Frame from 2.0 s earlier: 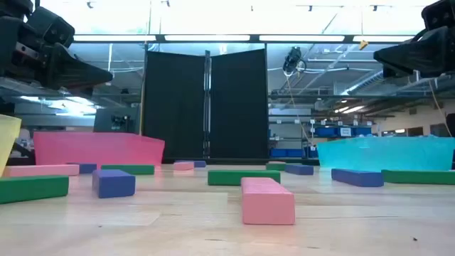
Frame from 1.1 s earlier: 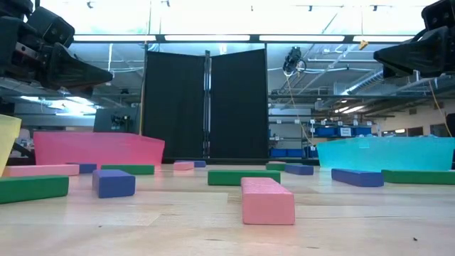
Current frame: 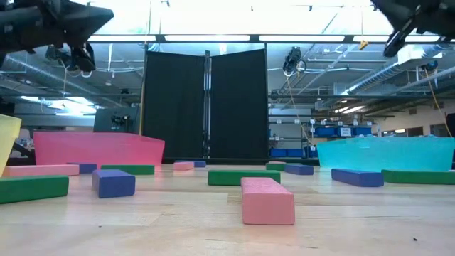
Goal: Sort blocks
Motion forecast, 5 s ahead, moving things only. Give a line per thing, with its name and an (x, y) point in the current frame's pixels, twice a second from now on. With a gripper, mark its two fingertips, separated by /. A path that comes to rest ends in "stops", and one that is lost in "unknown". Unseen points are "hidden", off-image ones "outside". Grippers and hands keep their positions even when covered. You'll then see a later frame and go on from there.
green wooden block: (422, 177) (422, 177) (422, 177) (422, 177) (422, 177) (421, 177) (419, 177) (387, 135) (364, 86) (385, 95) hidden
robot's left gripper: (114, 13)/(113, 11) (115, 14)/(115, 13) (119, 24)/(119, 23) (130, 50)/(129, 49) (143, 47)/(143, 46) (170, 48)/(170, 41) (175, 45)/(175, 36) (175, 53)/(176, 45) (177, 89)/(182, 83) (195, 98)/(203, 94) (193, 140)/(207, 139)
robot's right gripper: outside/(364, 2) (346, 4)/(342, 11) outside (270, 53)/(268, 58) (399, 124)/(383, 125) (432, 179)/(409, 171) (430, 194)/(414, 186) (398, 157)/(388, 155) (365, 89)/(367, 88) (380, 101)/(393, 99) (351, 98)/(370, 97)

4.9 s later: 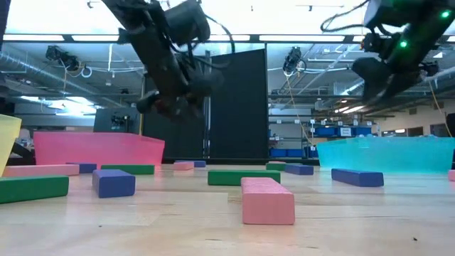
pink wooden block: (183, 166) (183, 166) (183, 166) (183, 166) (188, 166) (186, 148) (169, 103) hidden hidden hidden hidden
robot's left gripper: (192, 134)/(205, 132) (185, 152)/(202, 154) (176, 158)/(195, 162) (177, 164)/(196, 168) (180, 171)/(194, 174) (192, 164)/(200, 166) (177, 93)/(184, 93) (114, 127)/(121, 128) (119, 125)/(139, 125) (152, 80)/(168, 69) (153, 75)/(168, 63)
robot's right gripper: (360, 102)/(380, 100) (330, 80)/(346, 84) (330, 80)/(346, 84) (331, 80)/(346, 84) (331, 80)/(346, 84) (330, 79)/(345, 84) (301, 84)/(312, 90) (293, 108)/(304, 114) (297, 117)/(312, 121) (297, 151)/(320, 152) (287, 174)/(311, 172)

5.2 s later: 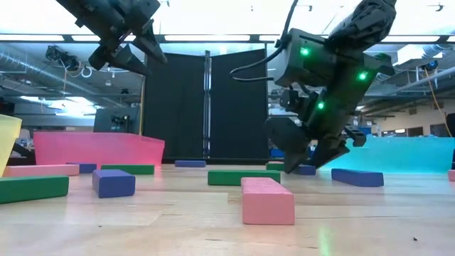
blue wooden block: (301, 169) (295, 169) (222, 95) (165, 11) hidden hidden hidden hidden hidden hidden hidden
robot's left gripper: (153, 75)/(168, 64) (153, 75)/(168, 64) (153, 76)/(168, 63) (153, 22)/outside (148, 11)/outside (147, 12)/outside (146, 15)/outside (146, 16)/outside (159, 48)/(166, 26) (158, 116)/(157, 112) (145, 155)/(140, 164)
robot's right gripper: (286, 178)/(309, 176) (289, 176)/(299, 175) (201, 80)/(209, 90) outside outside outside outside outside (202, 30)/(218, 47) (300, 34)/(305, 53) (301, 31)/(306, 50)

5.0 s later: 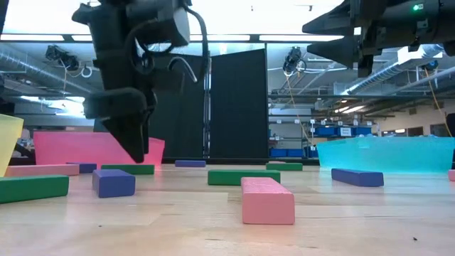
green wooden block: (128, 169) (128, 169) (127, 170) (165, 148) (266, 92) (331, 97) hidden hidden hidden hidden hidden
robot's left gripper: (145, 155)/(140, 164) (148, 166)/(142, 174) (141, 178)/(136, 183) (159, 159)/(158, 160) (282, 75)/(288, 71) (334, 95)/(341, 91) (362, 101)/(369, 95) (357, 112)/(378, 94) (347, 75)/(362, 63) (253, 36)/(260, 21) outside
robot's right gripper: (301, 31)/(306, 50) (301, 31)/(306, 50) (301, 31)/(306, 51) (310, 11)/(313, 33) outside outside outside outside outside outside (272, 77)/(286, 85)

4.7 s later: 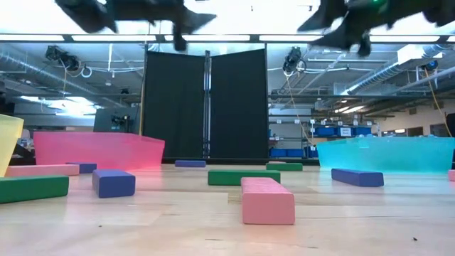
pink wooden block: (277, 164) (277, 164) (277, 164) (277, 164) (271, 160) (237, 136) (204, 112) (178, 77) (133, 90) (101, 126) hidden
robot's left gripper: (221, 14)/outside outside outside outside outside outside outside outside outside outside outside
robot's right gripper: (294, 36)/(306, 48) (261, 101)/(277, 104) (262, 147)/(284, 146) (266, 160)/(288, 158) (268, 175)/(286, 174) (270, 174)/(277, 173) (202, 129)/(209, 132) (175, 69)/(181, 75) (123, 80)/(130, 86) (110, 95)/(127, 108) (167, 76)/(180, 88)

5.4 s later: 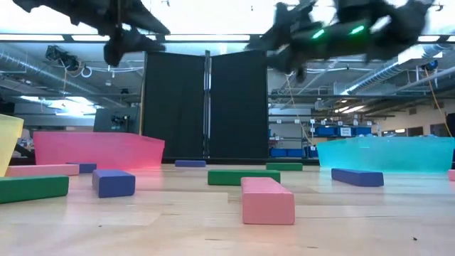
blue wooden block: (114, 183) (114, 183) (114, 183) (110, 183) (127, 146) (169, 91) hidden hidden hidden hidden hidden
robot's left gripper: (168, 51)/(172, 36) (163, 107)/(148, 98) (146, 157)/(84, 165) (137, 194)/(84, 209) (148, 186)/(132, 192) (131, 7)/outside outside outside outside (170, 2)/outside (171, 2)/outside
robot's right gripper: (248, 45)/(257, 59) (307, 21)/(310, 40) (306, 24)/(311, 42) (306, 23)/(310, 42) (306, 23)/(310, 42) (307, 23)/(310, 43) (307, 15)/(309, 37) (295, 30)/(301, 48) (328, 78)/(336, 92) (443, 130)/outside outside

